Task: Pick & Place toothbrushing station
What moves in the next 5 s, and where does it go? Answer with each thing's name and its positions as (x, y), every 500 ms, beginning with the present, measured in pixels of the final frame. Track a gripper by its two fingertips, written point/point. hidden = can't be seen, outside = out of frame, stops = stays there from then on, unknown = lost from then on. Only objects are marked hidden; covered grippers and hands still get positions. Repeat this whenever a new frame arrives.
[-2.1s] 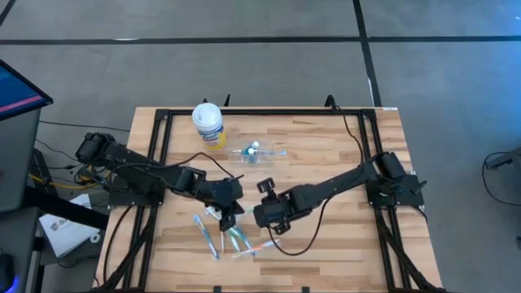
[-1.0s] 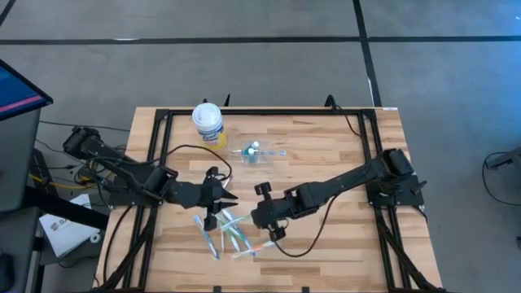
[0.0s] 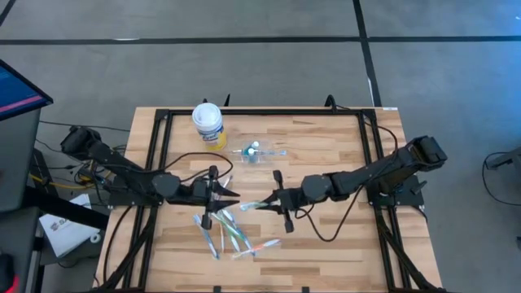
light green toothbrush: (255, 205) (254, 202) (253, 200) (252, 199) (252, 198) (252, 198) (253, 199) (254, 198) (255, 196) (255, 193) (253, 189)
robot's left gripper: (240, 196)/(240, 201) (245, 191)/(244, 197) (249, 191)/(247, 203) (251, 185)/(249, 197) (261, 193)/(259, 205) (259, 196)/(257, 205) (258, 198)/(257, 203) (258, 199)/(258, 200) (261, 195)/(261, 196) (258, 189)/(258, 189) (258, 184)/(258, 185)
robot's right gripper: (255, 208)/(255, 208) (254, 205)/(254, 205) (253, 203)/(253, 202) (253, 202)/(253, 201) (253, 201)/(253, 201) (254, 202)/(253, 201) (254, 202)/(253, 202) (255, 203)/(254, 201) (257, 202)/(257, 199) (259, 197)/(259, 194) (262, 199)/(261, 194)

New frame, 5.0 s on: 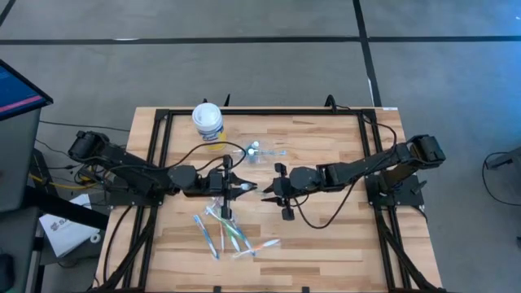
light green toothbrush: (253, 189) (248, 173) (244, 157) (240, 147) (239, 147) (235, 142) stops
robot's left gripper: (258, 184)/(258, 185) (256, 167)/(256, 168) (245, 147)/(245, 148) (241, 140)/(242, 140) (240, 140)/(241, 141) (235, 131)/(235, 131) (234, 129)/(235, 130) (236, 129)/(237, 130) (237, 131)/(238, 132) stops

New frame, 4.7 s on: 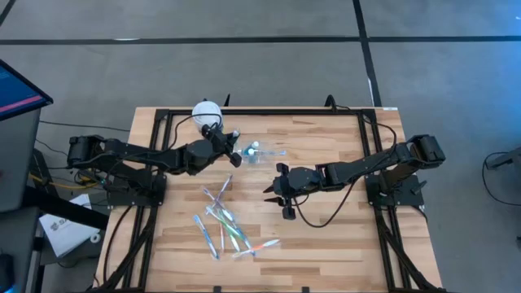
light green toothbrush: (238, 142) (234, 145) (230, 148) stops
robot's left gripper: (239, 133)/(239, 133) (237, 131)/(240, 134) (236, 130)/(240, 134) (234, 127)/(238, 131) (238, 139)/(241, 143) (243, 173)/(245, 179) (237, 208)/(237, 214) (227, 216)/(226, 222) (216, 215)/(215, 220) (215, 212)/(214, 219) (214, 212)/(213, 218)

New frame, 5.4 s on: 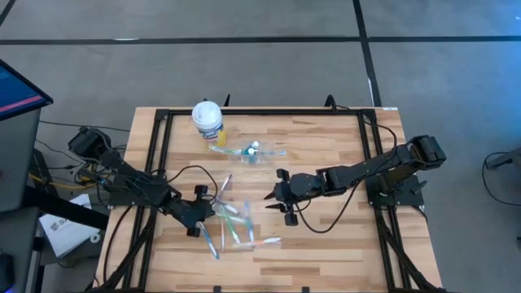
light green toothbrush: (227, 216) (231, 219) (240, 223) (246, 222) stops
robot's left gripper: (214, 213)/(214, 214) (218, 216)/(218, 216) (227, 216)/(227, 216) (233, 212)/(233, 212) (239, 210)/(239, 210) stops
robot's right gripper: (266, 207)/(265, 200) (266, 207)/(265, 200) (264, 208)/(263, 201) (263, 213)/(262, 206) (256, 217)/(255, 211) (247, 220)/(244, 214) stops

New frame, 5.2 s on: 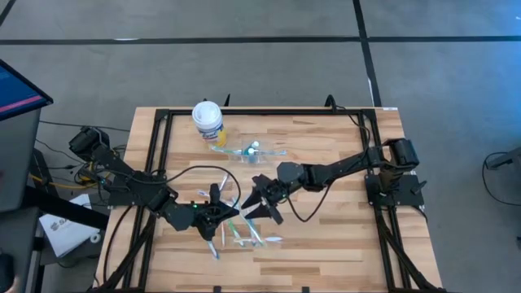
light green toothbrush: (247, 222) (247, 222) (246, 222) (245, 222) (243, 221) (243, 220) (244, 215) (251, 203) (258, 185) (261, 163) (265, 144)
robot's left gripper: (239, 212)/(239, 212) (239, 212)/(239, 212) (239, 212)/(239, 212) (239, 212)/(239, 212) (239, 212)/(239, 212) (239, 206)/(239, 207) (233, 196)/(234, 205) stops
robot's right gripper: (245, 217)/(241, 209) (244, 216)/(241, 208) (236, 225)/(232, 218) (236, 223)/(234, 218) (235, 220)/(235, 220) (234, 219)/(234, 219) (234, 216)/(234, 216) (241, 203)/(241, 203) (253, 184)/(253, 183) (254, 160)/(254, 160) (258, 136)/(259, 136)

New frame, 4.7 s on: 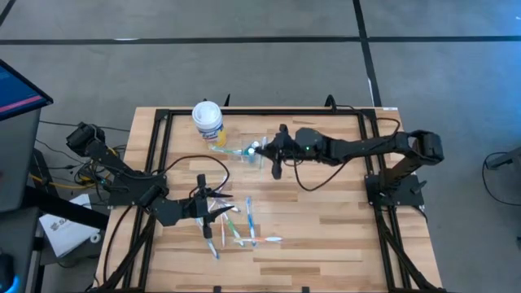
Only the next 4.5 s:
light green toothbrush: (262, 154) (266, 137) (267, 130) (266, 131) (266, 132) (266, 135) (265, 139) (267, 146) stops
robot's right gripper: (255, 150)/(255, 150) (260, 131)/(260, 130) (262, 125)/(262, 124) (260, 126)/(260, 126) (259, 129)/(260, 128) (260, 131)/(261, 129) (259, 135)/(260, 132) (258, 137)/(261, 131) (260, 131)/(264, 123) (265, 129)/(268, 121)

